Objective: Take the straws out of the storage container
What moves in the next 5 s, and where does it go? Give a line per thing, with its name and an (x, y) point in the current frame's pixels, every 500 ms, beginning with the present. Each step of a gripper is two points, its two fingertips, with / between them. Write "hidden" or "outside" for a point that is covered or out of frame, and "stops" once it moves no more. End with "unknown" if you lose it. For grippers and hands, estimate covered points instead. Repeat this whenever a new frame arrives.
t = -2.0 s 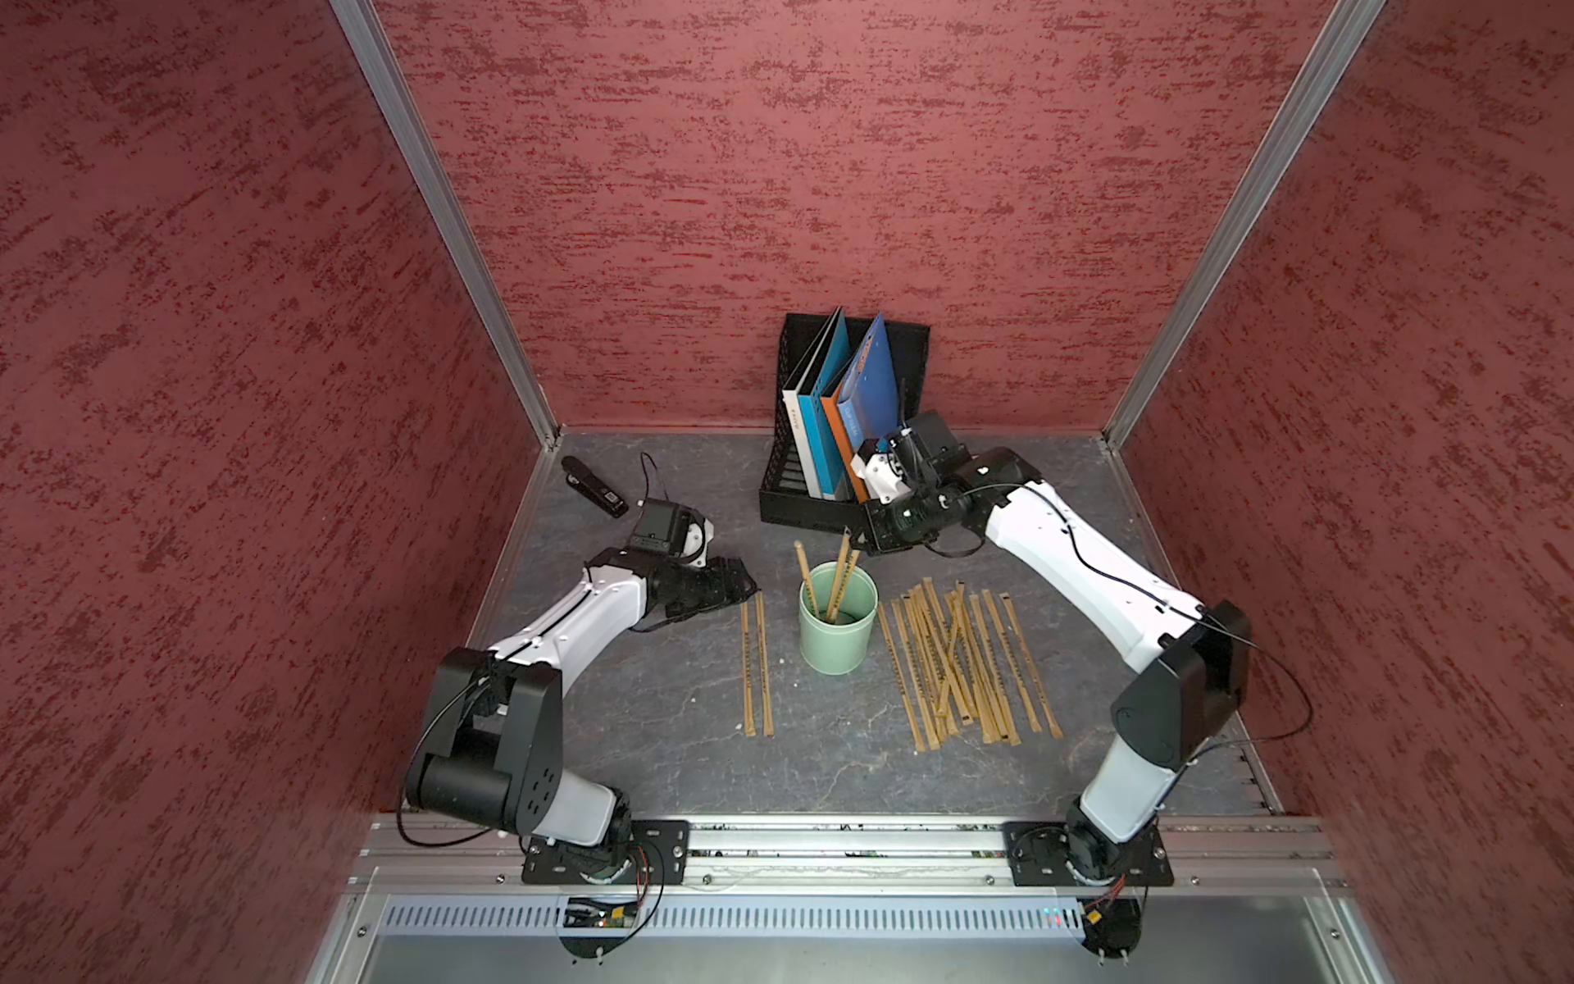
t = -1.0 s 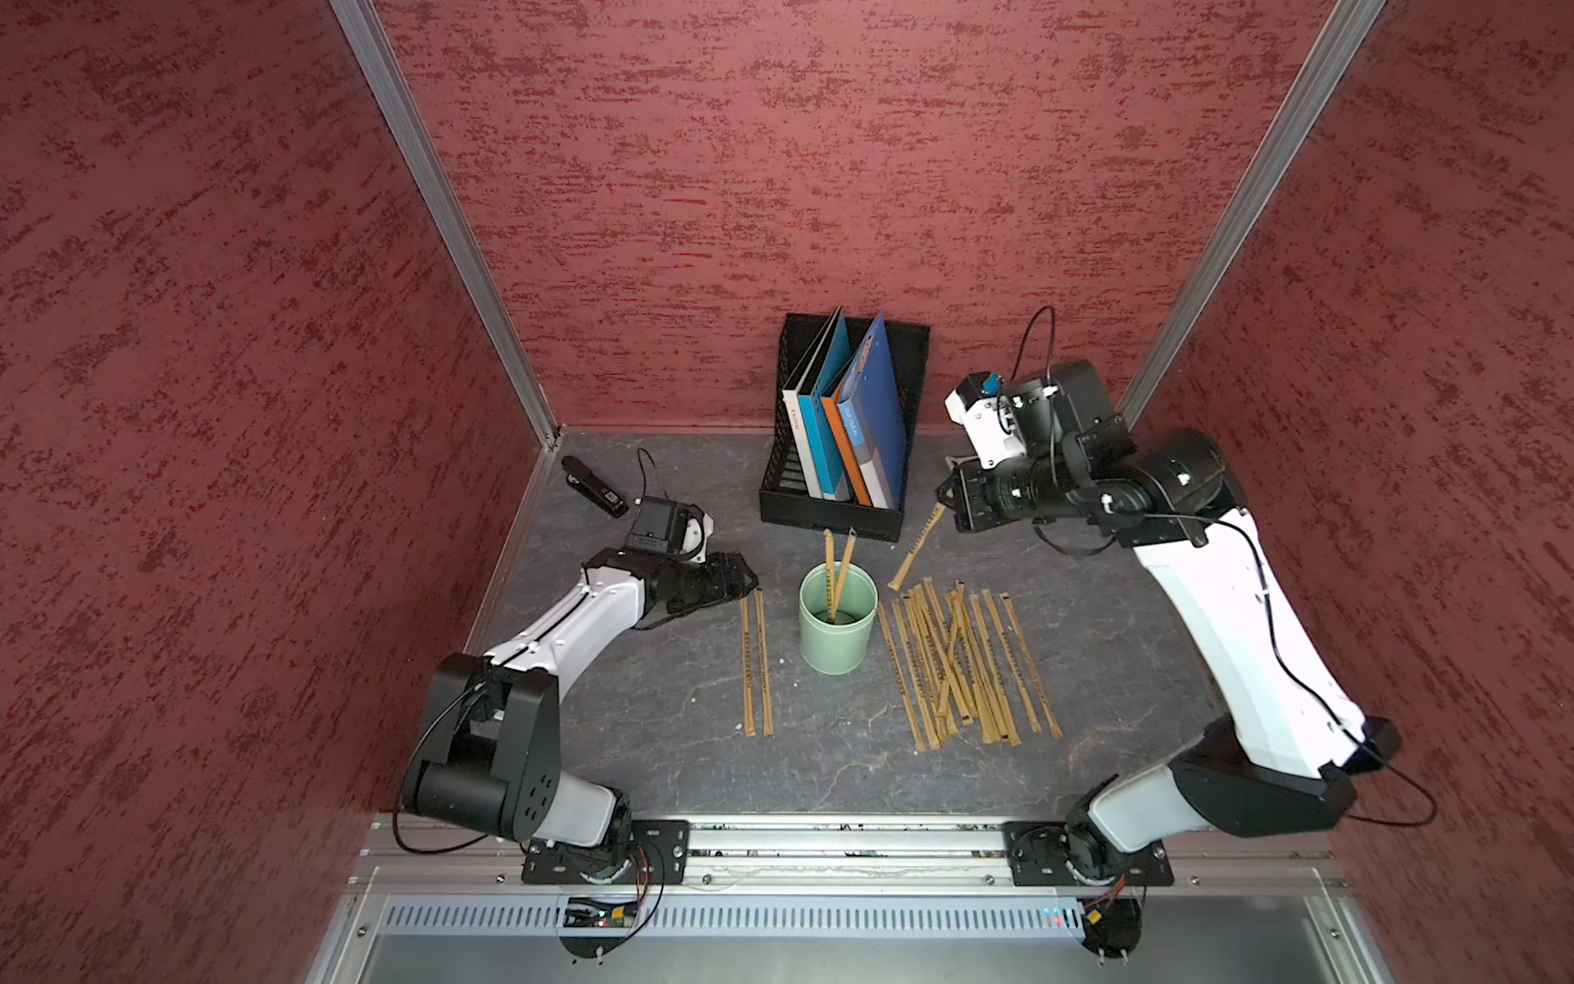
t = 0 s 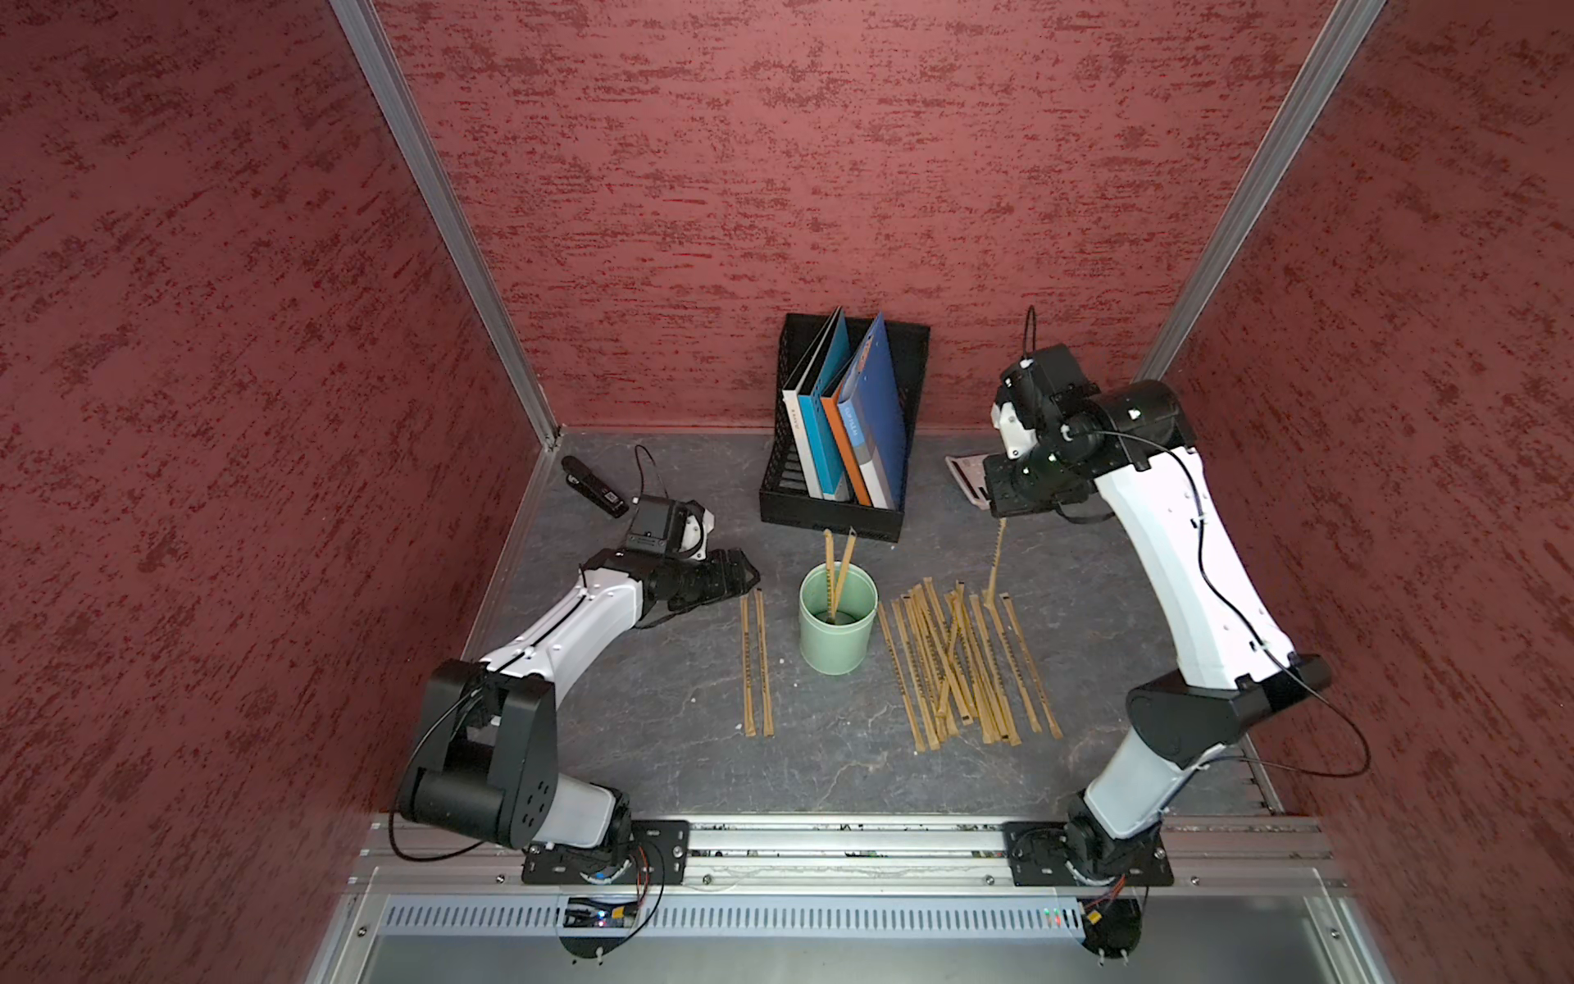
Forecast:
tan paper straw: (996, 561) (1018, 635) (1018, 664) stops
right gripper: (1006, 519)/(999, 517) (1013, 576)/(1006, 573) (1001, 603)/(991, 603) (997, 603)/(987, 603) (1000, 599)/(983, 599) (967, 573)/(951, 567) (871, 570)/(858, 554) (850, 564)/(839, 549) stops

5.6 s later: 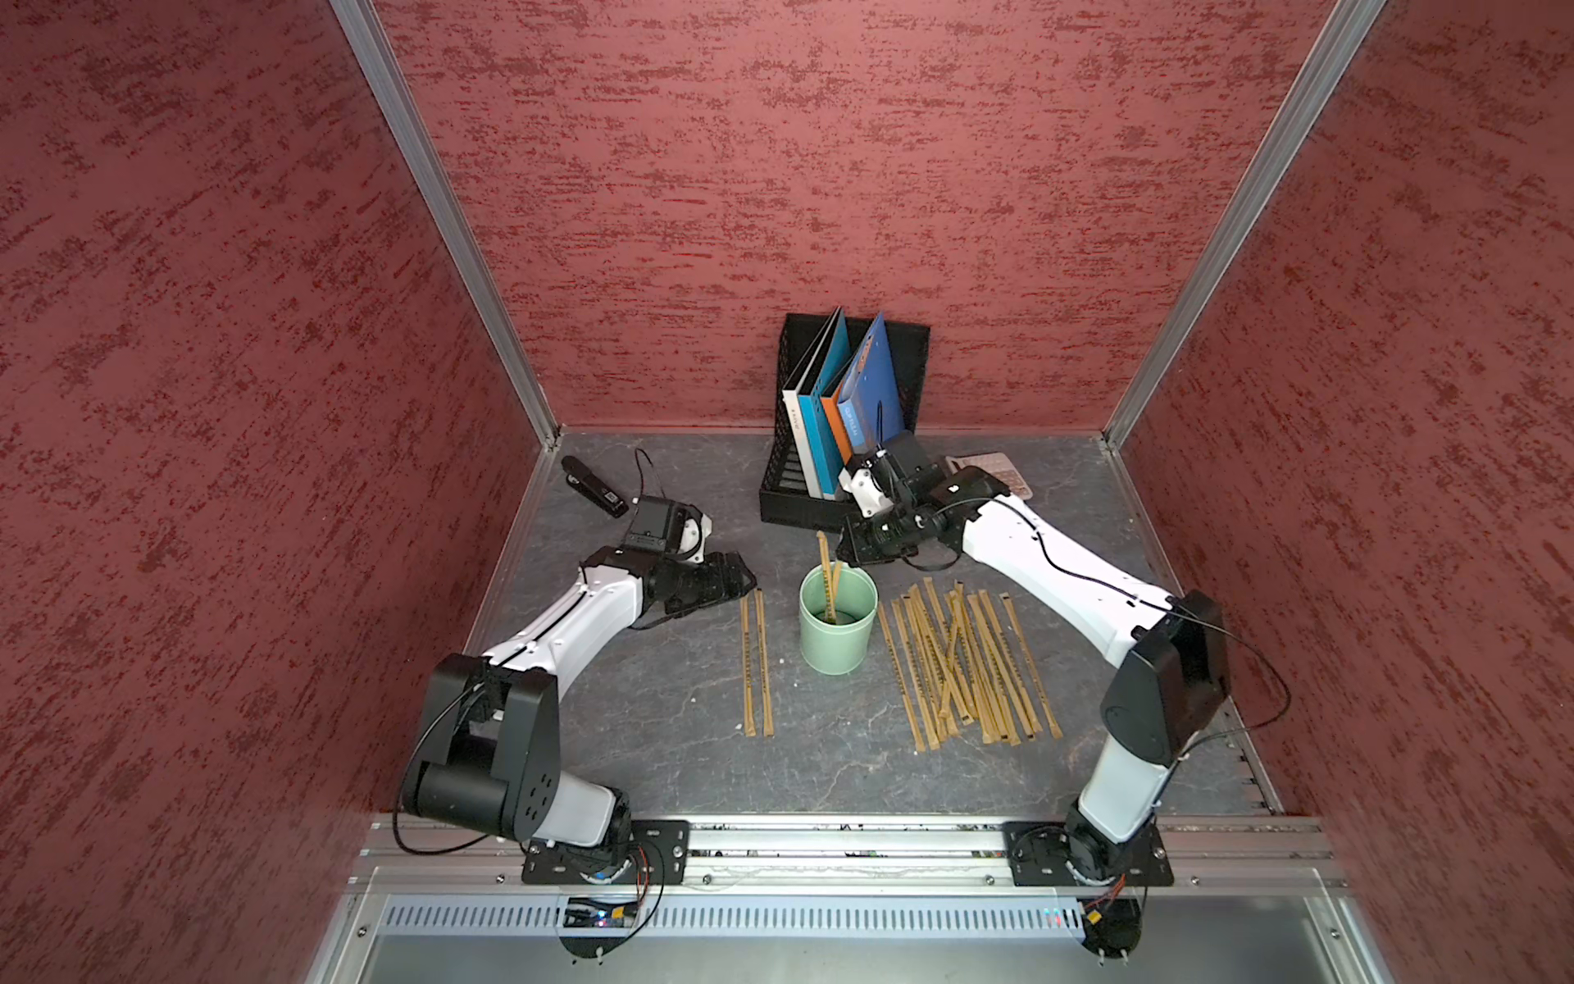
tan paper straw: (836, 578) (852, 562) (868, 546) (901, 524) (949, 565) (953, 588) (944, 627) stops
right gripper: (844, 561)/(836, 553) (864, 538)/(859, 530) (885, 515)/(882, 506) (919, 495)/(916, 486) (966, 522)/(960, 514) (990, 549)/(980, 540) (954, 568)/(947, 563) stops

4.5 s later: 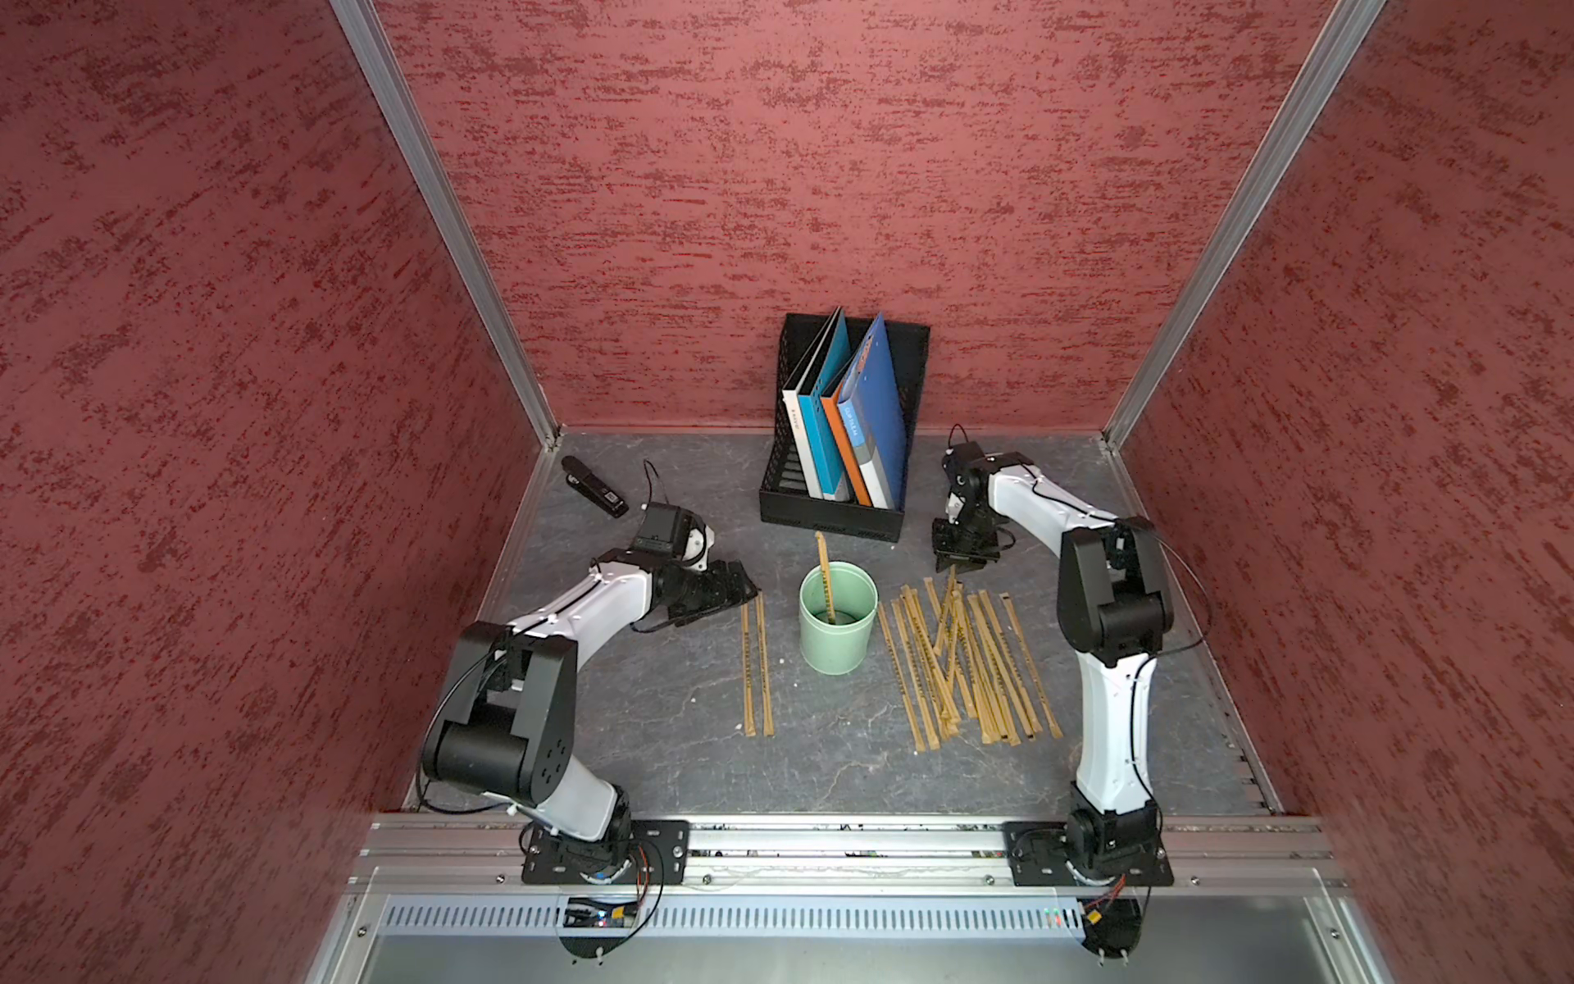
tan paper straw: (947, 630) (949, 635) (943, 631) (941, 610) (957, 599) (962, 642) (962, 657) stops
right gripper: (954, 571)/(942, 568) (956, 576)/(945, 574) (945, 572)/(935, 568) (942, 560)/(935, 554) (960, 584)/(953, 577) (954, 625)/(944, 620) (952, 625)/(940, 620) (885, 588)/(873, 571) (835, 593)/(822, 575) (834, 602)/(824, 587) (831, 603)/(824, 593)

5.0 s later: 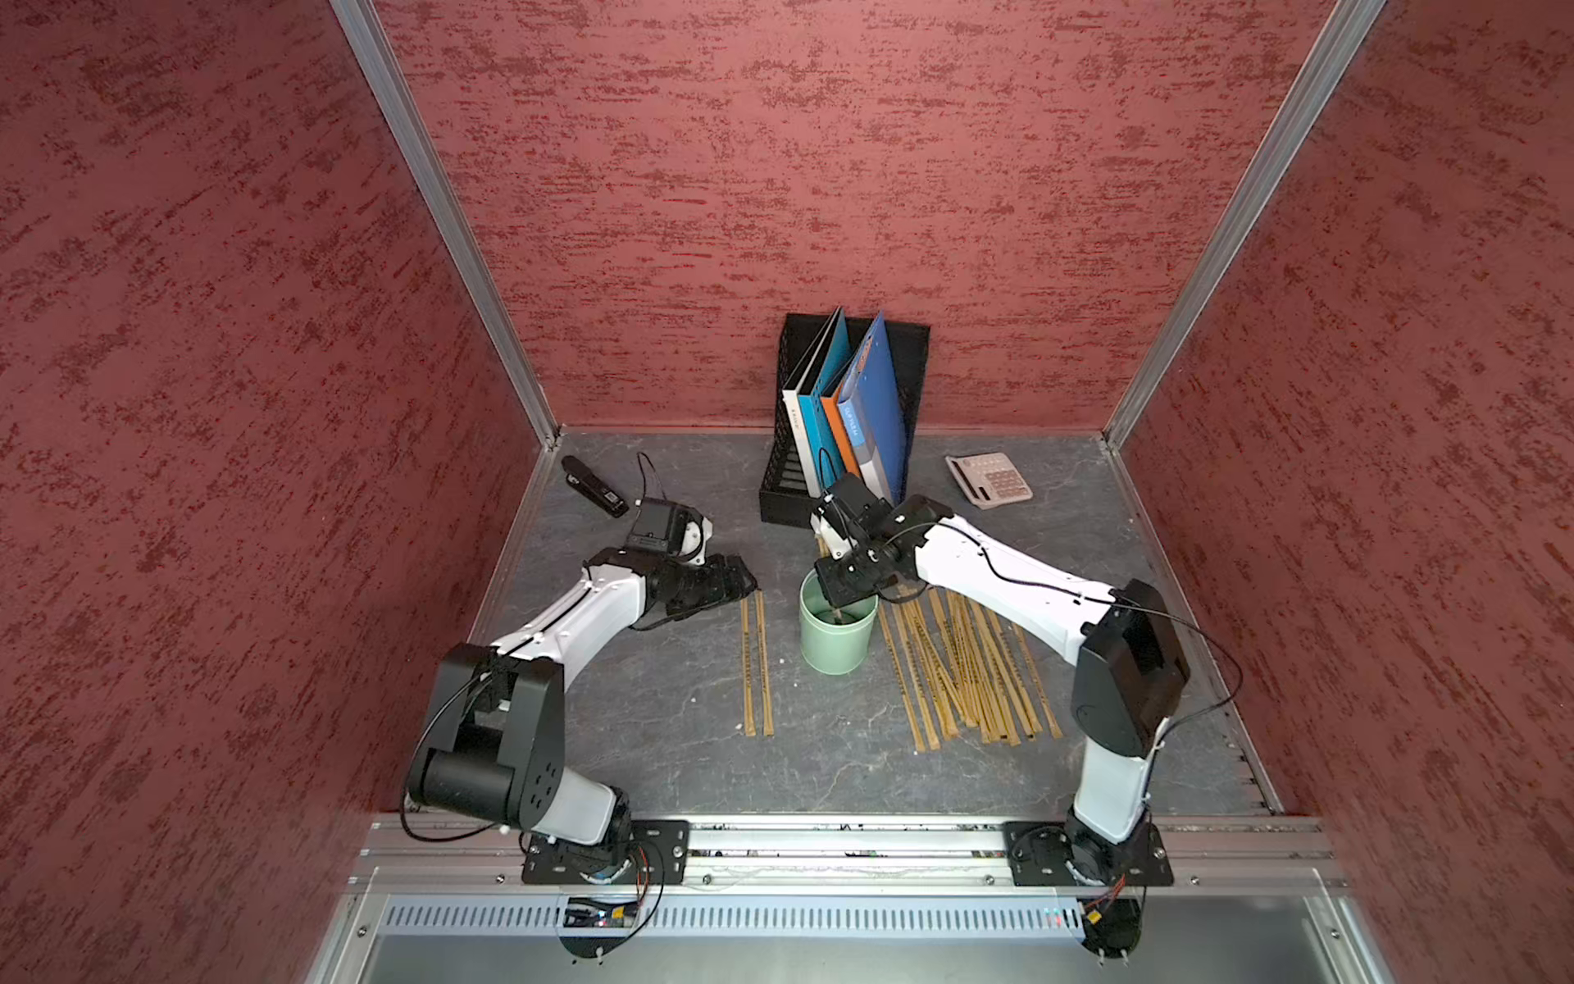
tan paper straw: (826, 571) (855, 566) (884, 561) (934, 604) (960, 641) (945, 656) stops
left gripper: (753, 590)/(758, 581) (753, 589)/(758, 579) (753, 588)/(758, 578) (753, 588)/(758, 578) (753, 588)/(758, 578) (753, 588)/(758, 578) (753, 588)/(758, 578) (753, 588)/(758, 578) (755, 586)/(760, 576) (784, 568)/(790, 551) (809, 598)/(824, 585)
right gripper: (831, 603)/(824, 593) (861, 585)/(854, 576) (891, 568)/(884, 558) (937, 589)/(929, 584) (959, 609)/(949, 606) (941, 618)/(931, 616) (938, 626)/(928, 623) (944, 635)/(933, 632) (940, 637)/(924, 634) (944, 608)/(927, 603) (962, 617)/(944, 610)

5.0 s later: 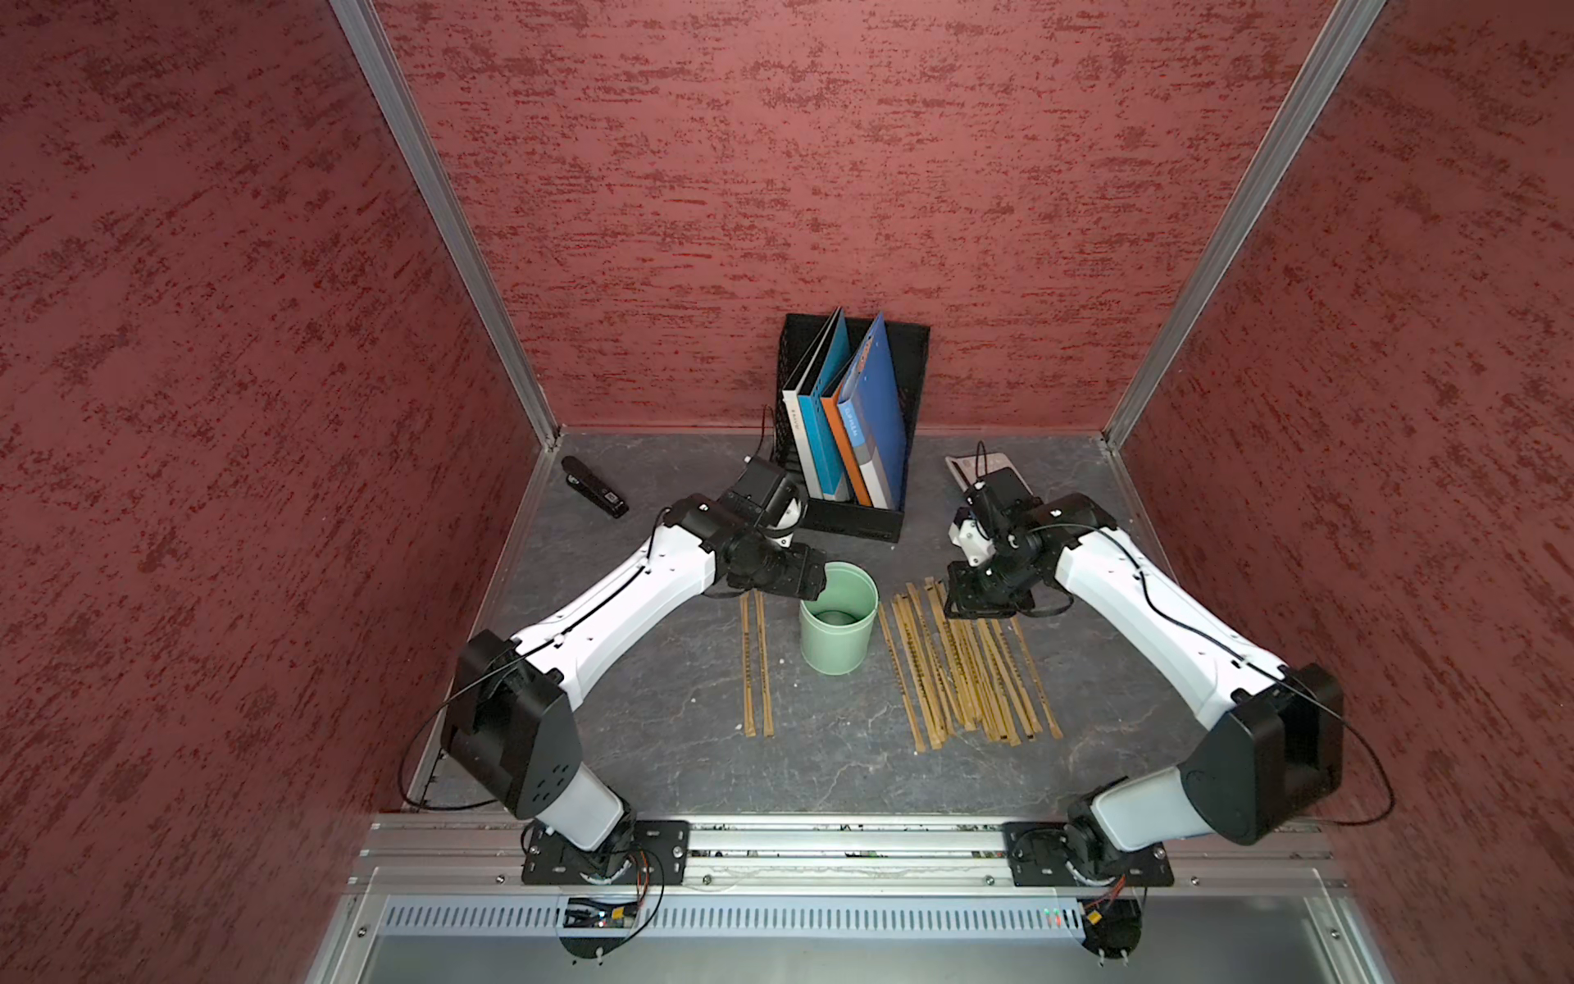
mint green cup: (836, 617) (836, 617) (811, 588) (763, 526) (684, 554) (656, 554) stops
left gripper: (809, 598)/(824, 585) (799, 605)/(817, 595) (781, 577)/(793, 570) (727, 527)/(737, 520) (652, 547)/(664, 540) (624, 546)/(636, 539) (613, 535)/(641, 523) (680, 588)/(709, 576) (717, 665)/(742, 656) (728, 674)/(748, 666) (733, 669)/(751, 662)
right gripper: (962, 617)/(944, 610) (967, 620)/(949, 613) (972, 619)/(955, 612) (983, 613)/(966, 606) (1004, 606)/(987, 596) (1006, 603)/(989, 593) (1006, 603)/(989, 593) (1016, 638)/(998, 629) (1039, 654)/(1022, 644) stops

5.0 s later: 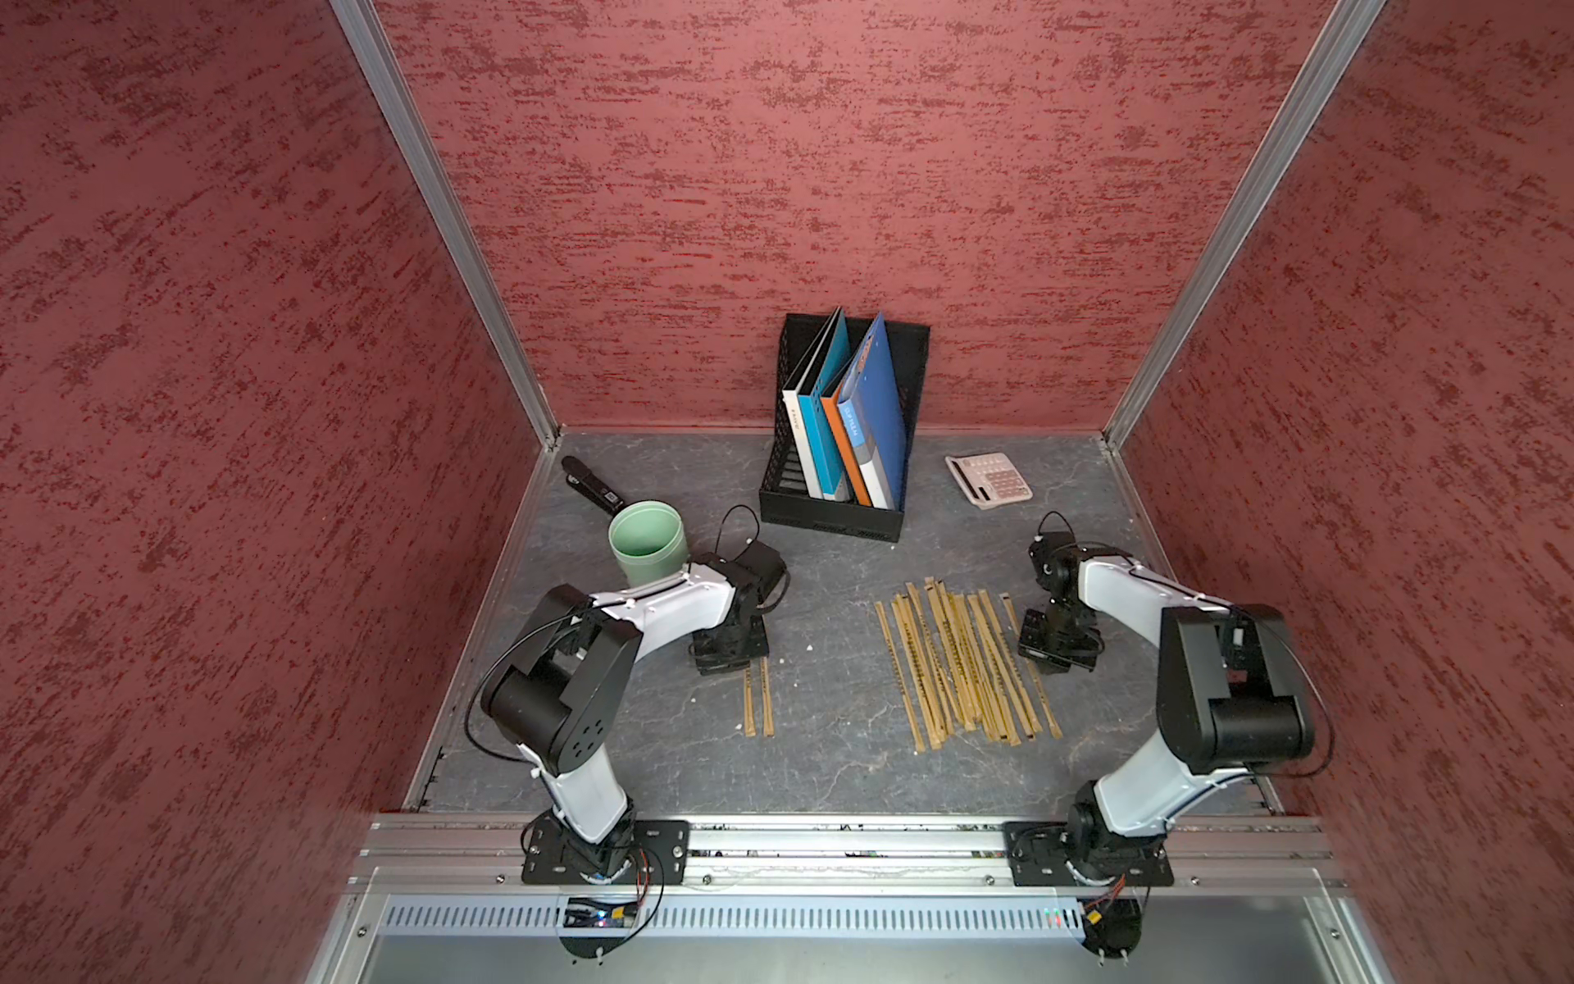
tan paper straw: (1008, 659) (1008, 659) (988, 660) (964, 661) (942, 662) (925, 659) (880, 652) (862, 647) (844, 642) stops
tan paper straw: (962, 657) (962, 657) (951, 656) (936, 655) (920, 654) (905, 652) (863, 647) (842, 645) (821, 642) stops
tan paper straw: (940, 664) (940, 664) (932, 663) (922, 662) (910, 659) (895, 657) (853, 652) (832, 649) (812, 647) stops
pile of tan paper straws: (964, 664) (962, 664) (947, 663) (933, 662) (917, 662) (903, 659) (863, 652) (842, 648) (821, 645) stops
tan paper straw: (748, 664) (750, 664) (767, 661) (781, 660) stops
tan paper straw: (765, 662) (765, 662) (779, 661) (794, 660) stops
left gripper: (733, 669)/(750, 662) (740, 664)/(758, 659) (761, 661)/(778, 657) (781, 660)/(799, 657) (790, 662)/(807, 659) (758, 640)/(780, 635) (750, 667)/(772, 659) (746, 661)/(769, 653) (743, 654)/(765, 647) (725, 640)/(748, 630) (713, 632)/(735, 622)
right gripper: (1035, 664)/(1018, 654) (1026, 662)/(1008, 649) (1000, 663)/(983, 651) (976, 666)/(959, 653) (954, 664)/(937, 652) (935, 662)/(917, 649) (895, 654)/(878, 645) (874, 647)/(858, 638) (853, 640)/(839, 632) (866, 617)/(851, 613) (846, 568)/(829, 563)

